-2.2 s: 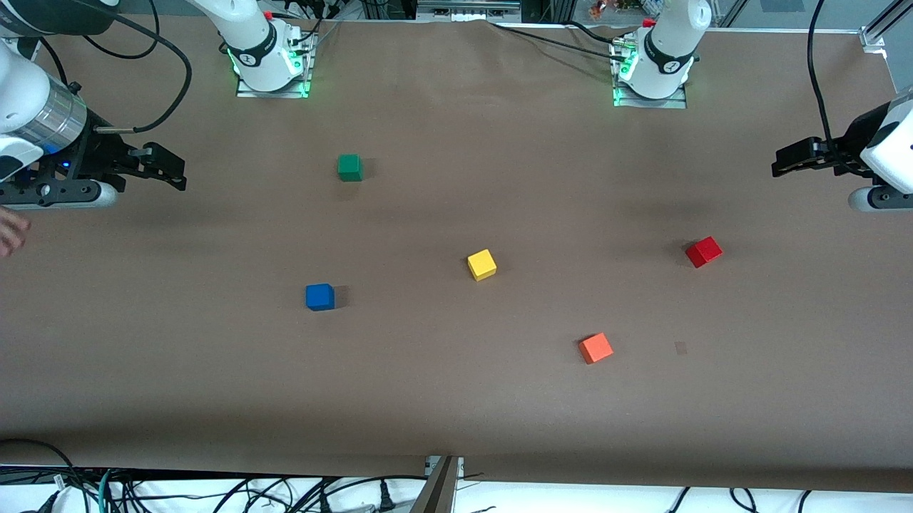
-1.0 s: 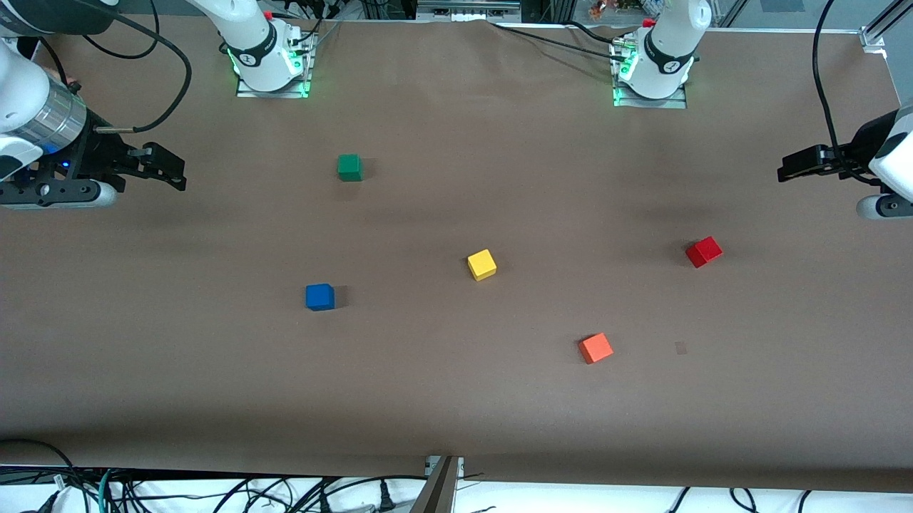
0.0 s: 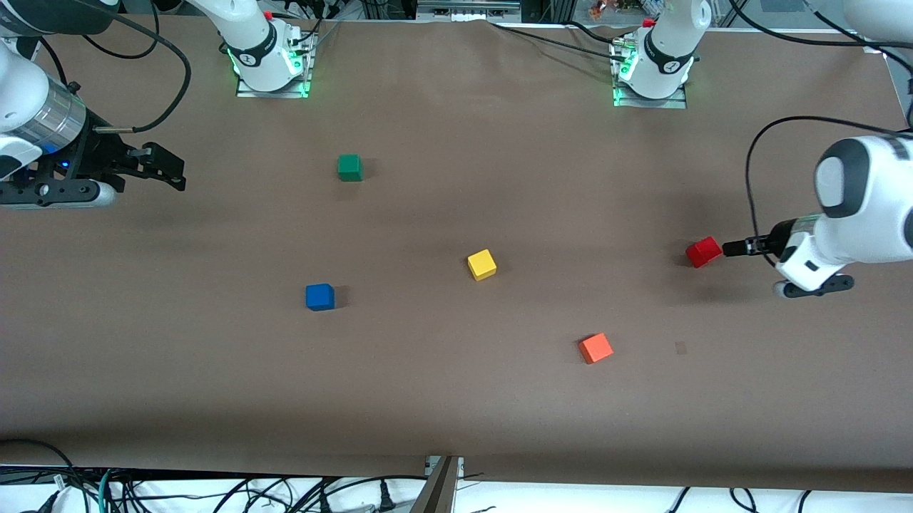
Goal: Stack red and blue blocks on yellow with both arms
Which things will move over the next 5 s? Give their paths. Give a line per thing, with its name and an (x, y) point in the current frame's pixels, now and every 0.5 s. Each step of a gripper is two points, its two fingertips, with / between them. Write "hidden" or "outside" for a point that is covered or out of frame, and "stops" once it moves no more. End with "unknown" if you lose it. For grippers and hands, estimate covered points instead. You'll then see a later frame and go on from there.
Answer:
red block: (703, 252) (703, 252) (703, 252) (703, 252) (702, 252) (702, 252) (687, 257) (641, 259) (560, 258) (518, 258) hidden
robot's left gripper: (726, 250)/(766, 244) (695, 251)/(730, 243) (694, 254)/(727, 242) (693, 256)/(725, 243) (696, 257)/(721, 246) (697, 257)/(715, 248) (684, 262)/(704, 255) (634, 264)/(656, 257) (541, 260)/(563, 250) (495, 261)/(516, 251) (471, 248)/(491, 240)
robot's right gripper: (125, 187)/(181, 186) (126, 187)/(182, 186) (126, 187)/(181, 186) (125, 188)/(180, 187) (125, 188)/(181, 187) (125, 190)/(180, 189) (126, 192)/(182, 191) (125, 193)/(181, 192) (144, 188)/(199, 185) (177, 212)/(227, 210) (191, 234)/(239, 229)

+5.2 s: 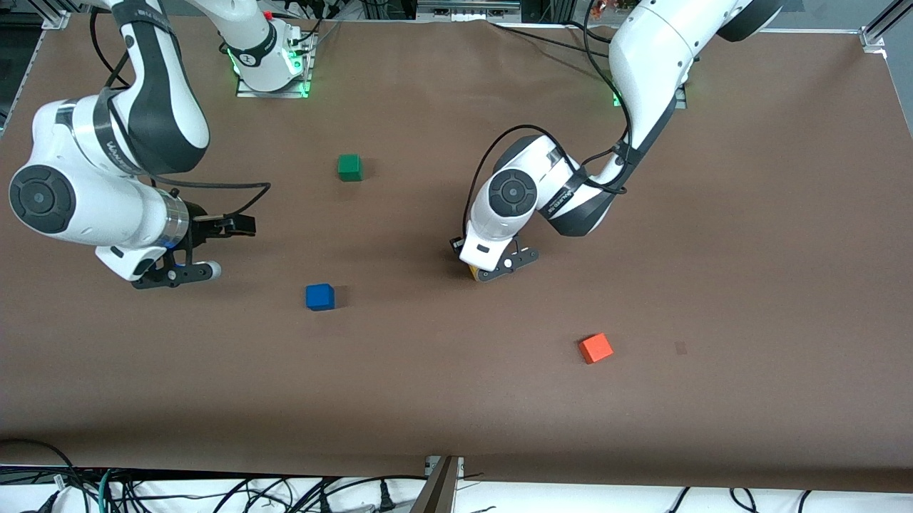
blue block: (320, 296) (320, 296) (320, 296) (318, 296) (317, 297) (324, 296) (335, 293) (375, 277) (463, 234) (484, 236) (487, 247)
robot's left gripper: (466, 249)/(486, 240) (464, 253)/(485, 244) (470, 258)/(490, 249) (469, 260)/(490, 251) (473, 264)/(493, 255) (466, 266)/(500, 252) (485, 282)/(521, 264) (594, 288)/(639, 275) (697, 238)/(753, 230) (747, 212)/(806, 205) (737, 208)/(796, 202)
robot's right gripper: (205, 237)/(250, 232) (262, 267)/(302, 262) (290, 297)/(327, 292) (293, 298)/(328, 294) (302, 299)/(324, 297) (303, 301)/(326, 298) (303, 298)/(328, 296) (364, 276)/(390, 276) (453, 235)/(478, 233) (474, 234)/(498, 231) (480, 253)/(504, 249)

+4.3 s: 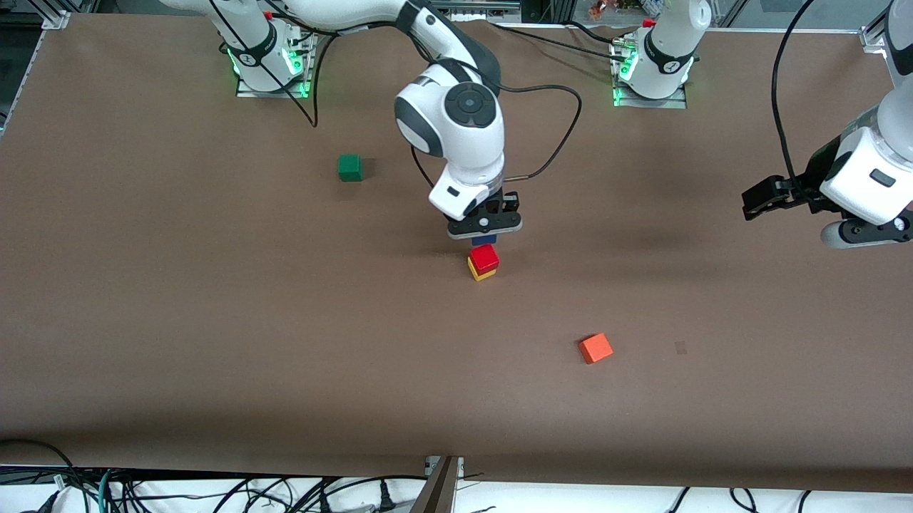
blue block: (484, 232) (486, 243) (489, 254) stops
robot's left gripper: (747, 213)/(807, 207) (739, 209)/(797, 203) (733, 202)/(791, 196) (739, 191)/(794, 187) stops
robot's right gripper: (469, 230)/(494, 227) (481, 249)/(506, 245) (477, 255)/(501, 250) (468, 251)/(492, 246) (468, 252)/(492, 246) (465, 257)/(488, 249) (465, 258)/(488, 250) (469, 257)/(492, 249) (470, 256)/(493, 248) (470, 257)/(493, 249) (467, 256)/(503, 244)

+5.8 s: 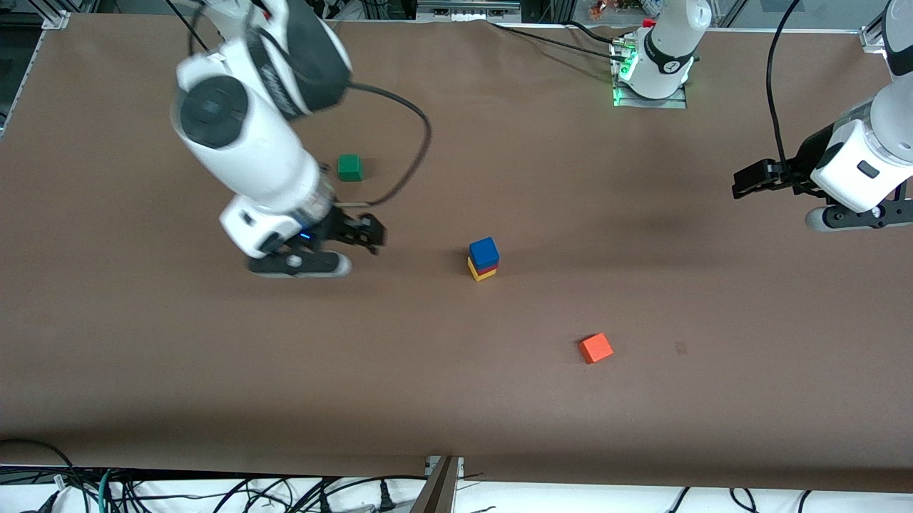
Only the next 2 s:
robot's right gripper: (321, 250)/(372, 249) (193, 171)/(244, 177) (141, 141)/(191, 147) (125, 146)/(178, 151) (121, 152)/(177, 154)

